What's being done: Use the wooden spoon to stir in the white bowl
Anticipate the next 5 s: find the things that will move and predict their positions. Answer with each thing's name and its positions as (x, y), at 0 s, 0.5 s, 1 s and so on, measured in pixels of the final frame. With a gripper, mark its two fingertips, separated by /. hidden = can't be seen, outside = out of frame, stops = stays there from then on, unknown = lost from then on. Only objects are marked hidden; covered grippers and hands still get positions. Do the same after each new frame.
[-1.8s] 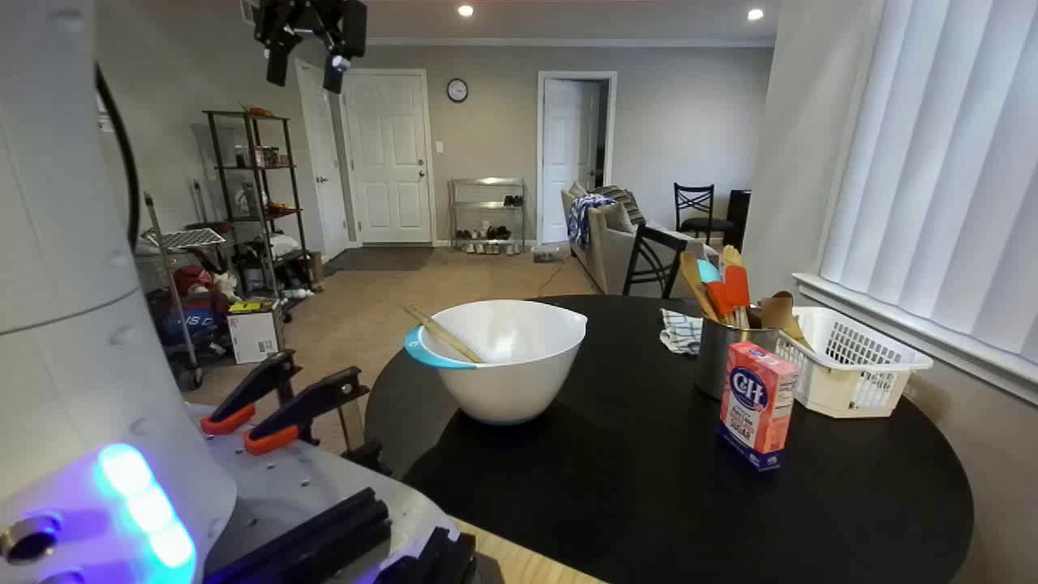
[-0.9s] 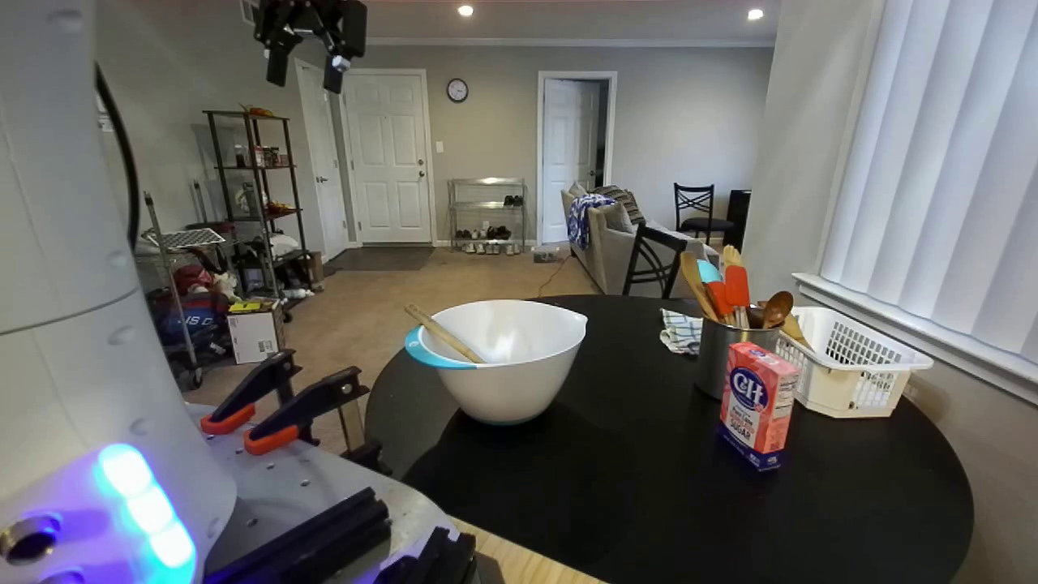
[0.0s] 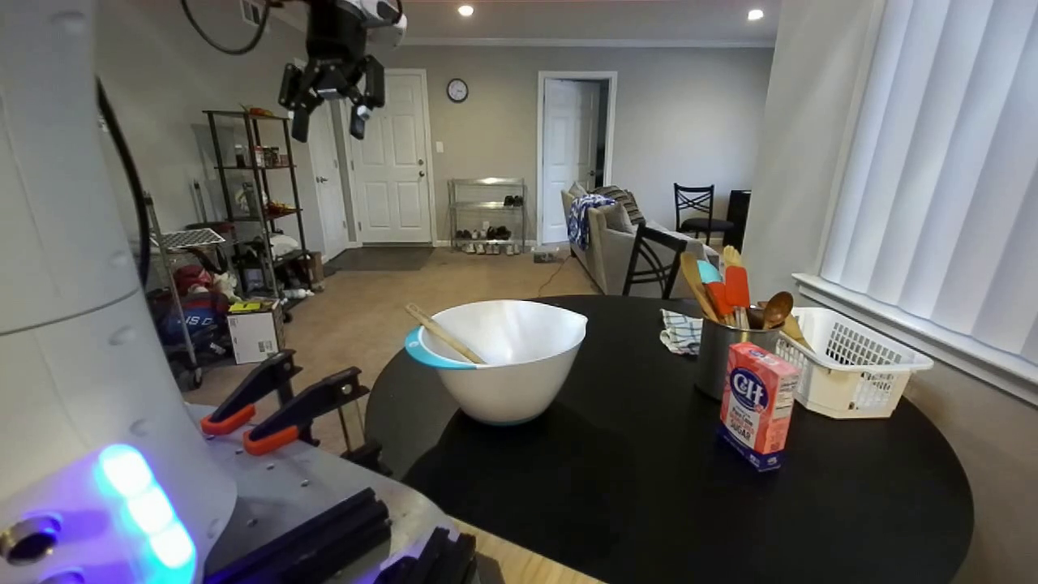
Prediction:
gripper: (354, 134)/(302, 138) (373, 167)/(321, 174) (373, 165)/(322, 172) (393, 165)/(341, 184) (408, 173)/(364, 203) (431, 203)/(397, 242) (437, 270)/(401, 302) (437, 274)/(401, 305) (422, 266)/(388, 298) (415, 273)/(385, 308) (433, 286)/(405, 321)

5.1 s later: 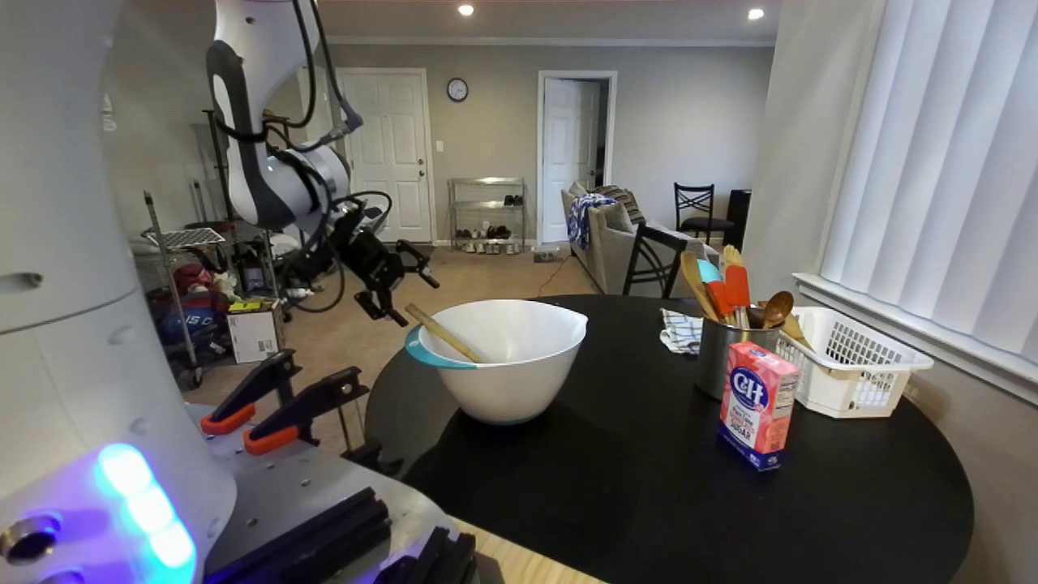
wooden spoon: (464, 349) (464, 349) (464, 347) (461, 346) (459, 348) (459, 349) (461, 347) (468, 339) (465, 332) (461, 324) (461, 318)
gripper: (437, 288)/(408, 323) (436, 299)/(418, 322) (427, 310)/(423, 316) (426, 309)/(423, 313) (431, 299)/(417, 319) (432, 293)/(414, 321) (433, 298)/(420, 319) (429, 308)/(426, 312) (425, 308)/(422, 312) (419, 284)/(415, 288) (419, 263)/(415, 267)

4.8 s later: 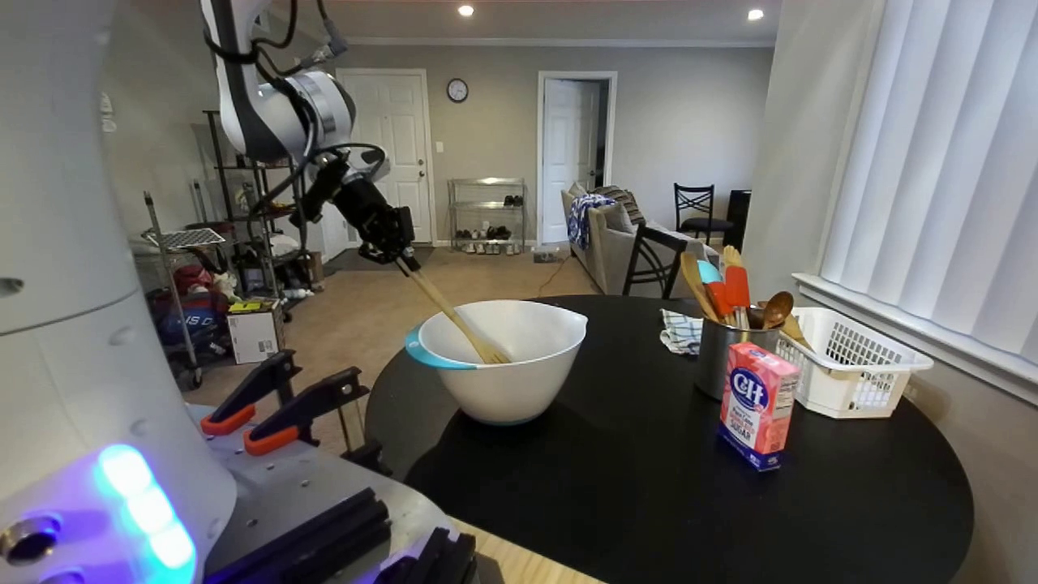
wooden spoon: (459, 320) (464, 315) (470, 310) (472, 307) (477, 303) (469, 309) (470, 311) (470, 313) (468, 318) (478, 321) (494, 323)
gripper: (417, 269)/(414, 272) (425, 256)/(421, 259) (444, 252)/(440, 254) (444, 253)/(440, 254) (453, 251)/(449, 252) (458, 265)/(454, 264) (469, 265)/(465, 264) (461, 269)/(456, 268) (459, 271)/(454, 270) (458, 274)/(454, 274) (478, 275)/(474, 276)

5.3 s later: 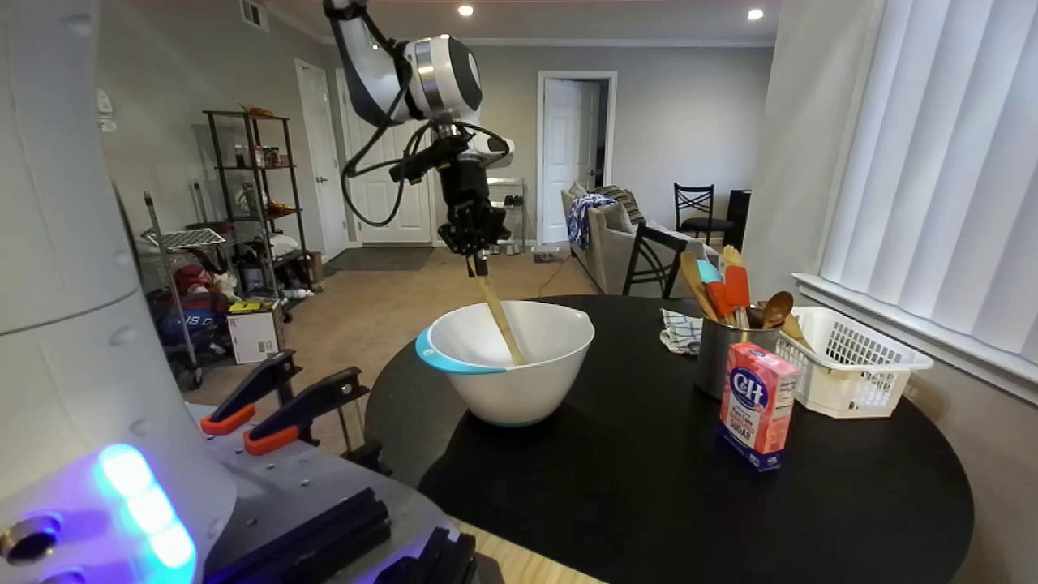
wooden spoon: (503, 324) (509, 320) (506, 318) (499, 317) (488, 318) (473, 319) (470, 318) (478, 320) (489, 324) (495, 331) (497, 328)
gripper: (483, 275)/(478, 277) (486, 273)/(482, 275) (483, 271)/(478, 271) (476, 274)/(472, 274) (469, 274)/(465, 274) (460, 272)/(455, 272) (456, 269)/(450, 269) (457, 271)/(452, 272) (465, 274)/(460, 276) (468, 288)/(464, 289) (468, 285)/(465, 286)

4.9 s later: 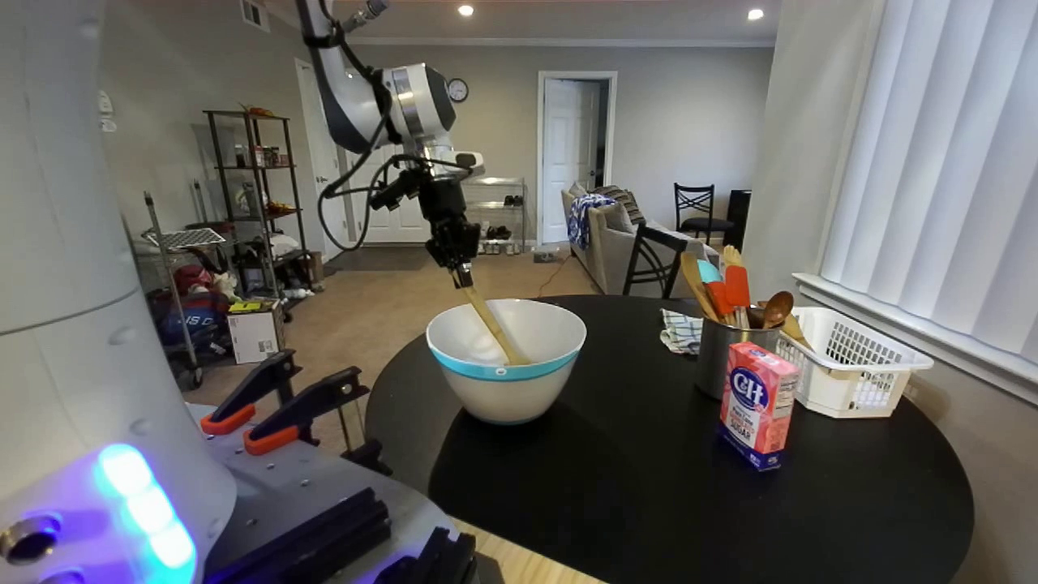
white bowl with blue handle: (506, 359) (515, 350) (528, 342) (530, 339) (528, 340) stops

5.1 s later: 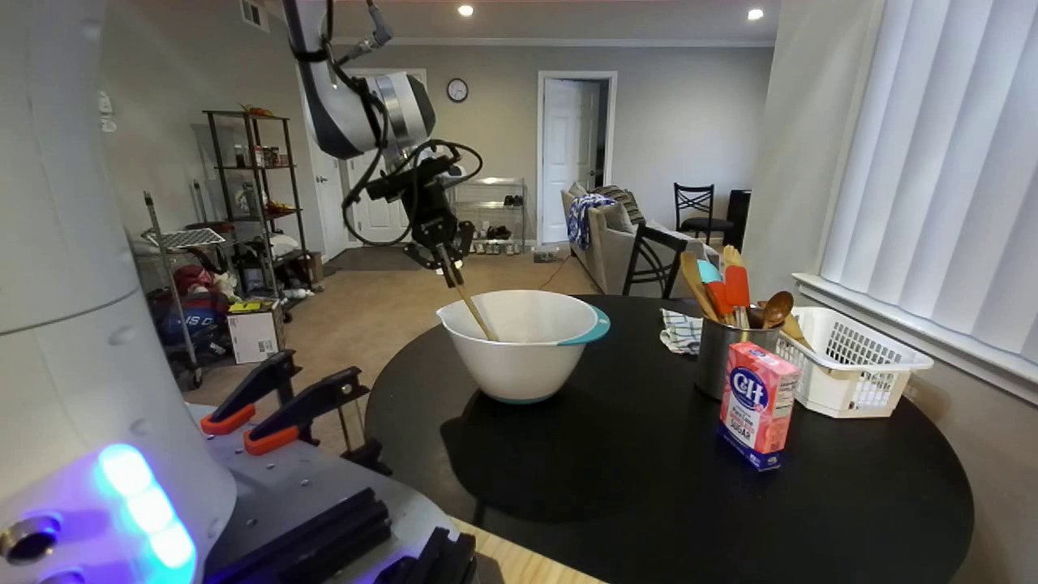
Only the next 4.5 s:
wooden spoon: (482, 323) (479, 327) (482, 334) (515, 324) (519, 322) (517, 322) (513, 324) (510, 325) (517, 322) (521, 316)
gripper: (461, 284)/(455, 287) (463, 292)/(457, 294) (471, 303)/(465, 305) (512, 288)/(506, 292) (507, 289)/(502, 294) (501, 288)/(496, 292) (494, 293)/(489, 297) (496, 297)/(491, 301) (506, 294)/(501, 299) (518, 276)/(514, 281)

